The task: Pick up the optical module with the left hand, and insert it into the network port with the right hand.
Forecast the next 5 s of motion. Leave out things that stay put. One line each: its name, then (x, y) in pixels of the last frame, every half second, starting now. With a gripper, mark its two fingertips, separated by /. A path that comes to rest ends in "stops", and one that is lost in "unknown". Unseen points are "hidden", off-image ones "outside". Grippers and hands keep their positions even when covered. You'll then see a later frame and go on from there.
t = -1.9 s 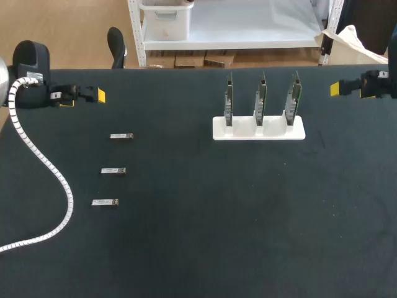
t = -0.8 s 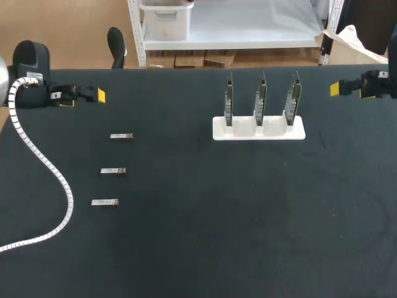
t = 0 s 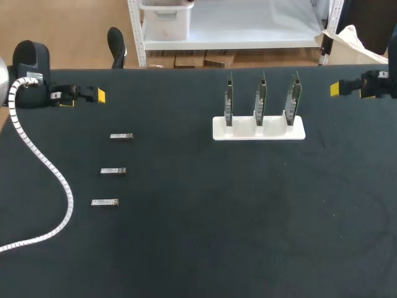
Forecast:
robot's left gripper: (73, 102)/(101, 98) (73, 99)/(102, 101) (78, 100)/(99, 118) (85, 95)/(91, 124) (93, 94)/(90, 126) (108, 104)/(95, 134) (109, 103)/(103, 130) (111, 109)/(105, 134) (114, 115)/(109, 141) (113, 119)/(111, 145) (113, 124)/(110, 149)

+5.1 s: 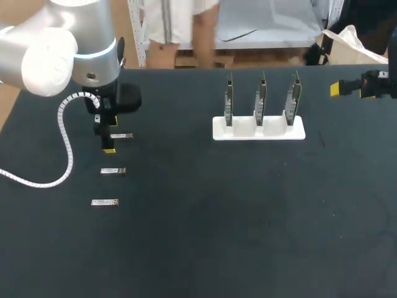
small silver optical module: (122, 136) (122, 136) (122, 136) (122, 136) (122, 134) (124, 124) (135, 87) (156, 57) (179, 44) (202, 32) (222, 35)
robot's left gripper: (113, 125)/(110, 150) (110, 127)/(107, 152) (113, 126)/(111, 151) (114, 128)/(111, 153) (114, 132)/(112, 150) (113, 135)/(113, 139) (124, 91)/(125, 94) (131, 61)/(132, 64) (148, 54)/(148, 57) (198, 35)/(198, 38) (219, 47)/(220, 49)

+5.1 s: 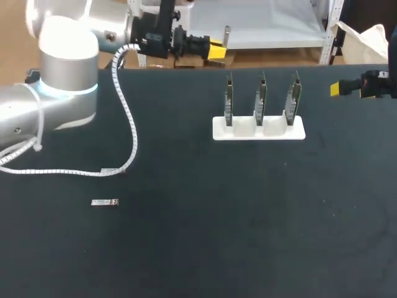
small silver optical module: (226, 38) (231, 48) (229, 52) (231, 54) stops
robot's left gripper: (224, 49)/(224, 52) (230, 58)/(230, 61) (229, 62)/(228, 65) (230, 64)/(230, 67) stops
robot's right gripper: (333, 92)/(361, 94) (333, 92)/(361, 94) (333, 92)/(361, 94) (333, 92)/(361, 94) (333, 92)/(361, 94) (333, 92)/(361, 94) (318, 48)/(344, 44) (292, 50)/(310, 33) (288, 48)/(298, 30) (266, 53)/(264, 30) (255, 60)/(247, 41)

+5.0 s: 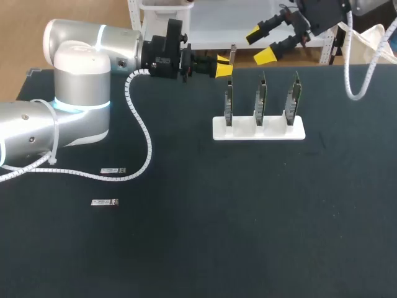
robot's left gripper: (232, 66)/(232, 69) (232, 66)/(232, 69) (232, 66)/(232, 69) (232, 66)/(232, 69) (232, 66)/(232, 69) (232, 66)/(232, 69) (231, 64)/(231, 71) (230, 59)/(230, 81) (212, 68)/(213, 89) (214, 69)/(216, 92) (214, 71)/(216, 93)
robot's right gripper: (255, 60)/(247, 41) (244, 56)/(236, 39) (241, 57)/(235, 39) (236, 59)/(232, 40) (233, 61)/(231, 41) (231, 54)/(230, 47) (230, 51)/(229, 48) (231, 51)/(231, 47) (234, 51)/(234, 48) stops

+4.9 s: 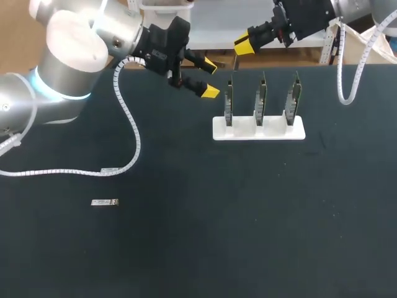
small silver optical module: (237, 60) (237, 61) (236, 65) (234, 69) (232, 71) (231, 72) (231, 73) (231, 75) (231, 76) (231, 78) (230, 81)
robot's right gripper: (236, 49)/(236, 46) (236, 49)/(235, 46) (234, 57)/(233, 54) (231, 59)/(231, 55) (229, 63)/(228, 60) (229, 65)/(228, 61) (229, 62)/(228, 59) (229, 65)/(228, 62) (228, 66)/(228, 63) (229, 68)/(229, 64) (228, 71)/(227, 67)

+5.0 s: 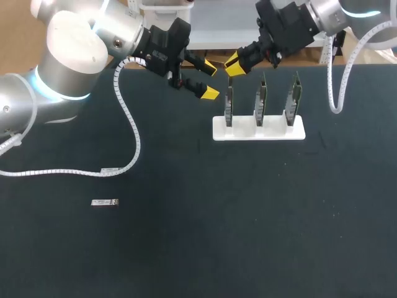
robot's right gripper: (228, 71)/(227, 67) (227, 72)/(227, 69) (228, 76)/(227, 72) (229, 77)/(227, 65) (242, 76)/(238, 56) (243, 67)/(240, 54) (231, 66)/(231, 65) (228, 69)/(228, 69) (227, 72)/(227, 72) stops

